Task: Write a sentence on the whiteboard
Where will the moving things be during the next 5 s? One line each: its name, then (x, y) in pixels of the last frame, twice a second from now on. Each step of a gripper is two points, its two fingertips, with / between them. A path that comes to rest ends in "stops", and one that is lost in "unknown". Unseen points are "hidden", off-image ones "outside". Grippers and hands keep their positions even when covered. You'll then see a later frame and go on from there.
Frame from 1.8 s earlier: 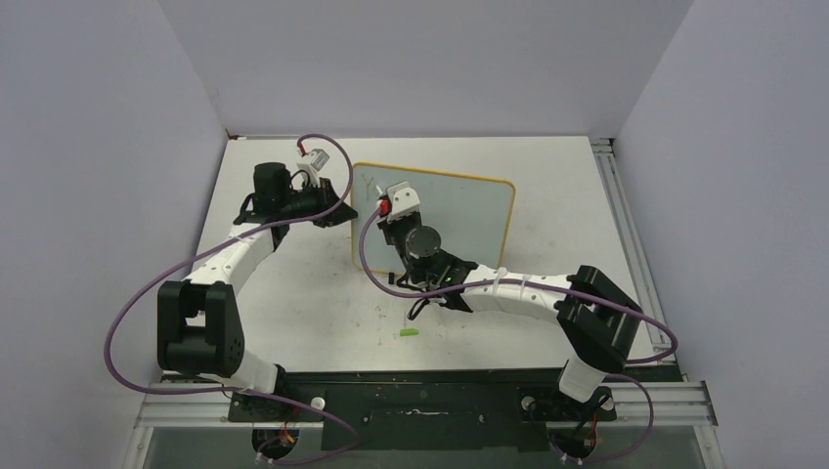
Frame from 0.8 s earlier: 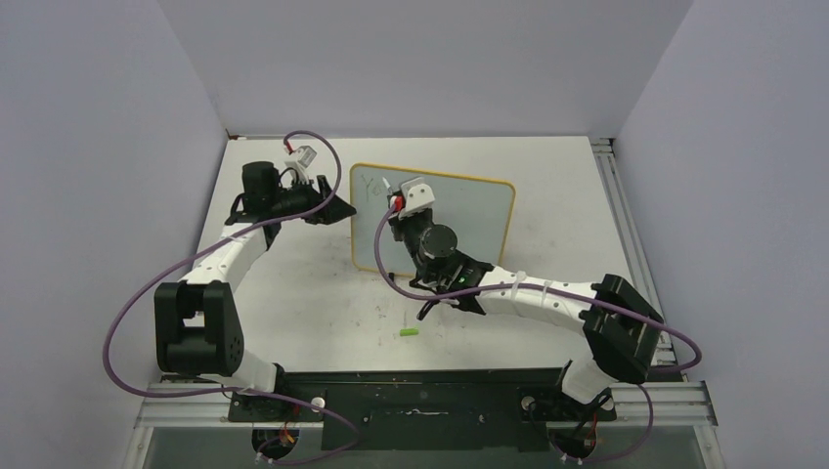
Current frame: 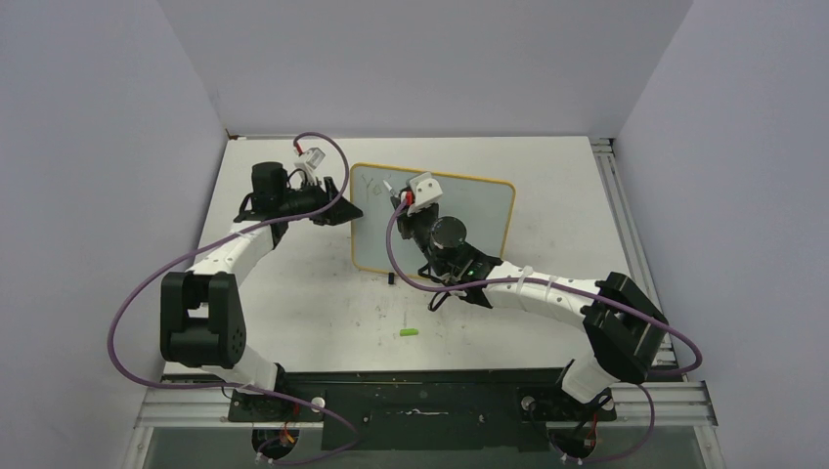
robot's right gripper: (395, 196)/(400, 194) (396, 197)/(401, 194) (396, 204)/(401, 202) (398, 208)/(403, 205) (399, 207)/(404, 204) (399, 202)/(405, 200) (400, 198)/(405, 196) (400, 198)/(405, 195) (401, 205)/(406, 202) (404, 212)/(409, 209) (405, 212)/(410, 210)

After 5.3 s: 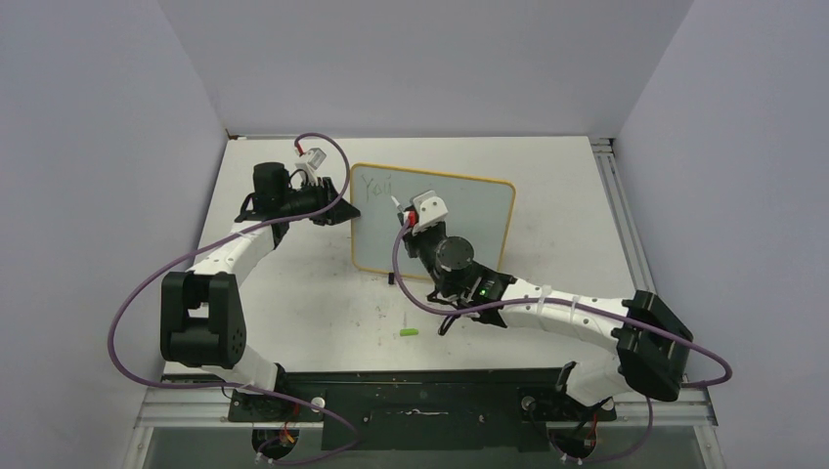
white marker pen: (404, 216) (421, 207) (421, 207) (422, 207) (421, 209) (419, 215) (420, 220) stops
robot's right gripper: (402, 212)/(408, 209) (418, 201)/(423, 199) (418, 201)/(424, 199) (421, 202)/(426, 200) (419, 204)/(424, 202) (417, 208)/(422, 206) (420, 215)/(425, 213) stops

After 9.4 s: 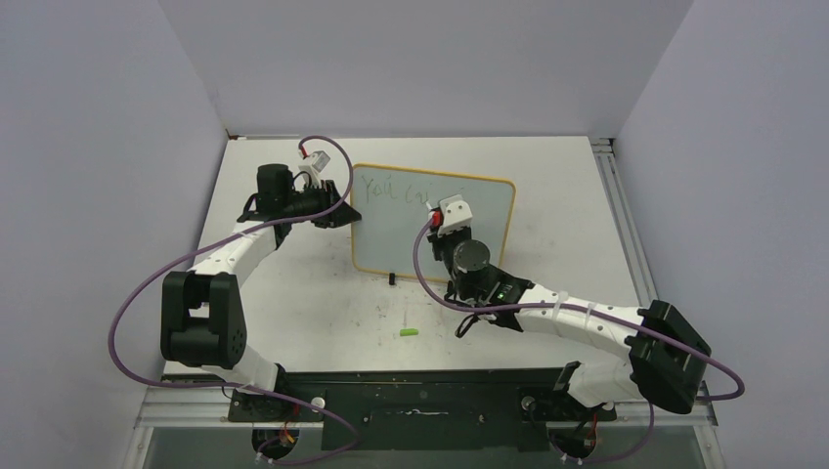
white marker pen: (437, 223) (438, 220) (439, 216) (442, 215) (447, 214) (447, 217) (447, 222) (453, 225) (471, 215) stops
robot's right gripper: (435, 217)/(440, 215) (435, 218)/(440, 216) (436, 210)/(442, 208) (441, 207)/(446, 205) (445, 207)/(451, 206) (445, 212)/(451, 211) (445, 216)/(451, 215) (445, 224)/(451, 222) (465, 211)/(471, 210) stops

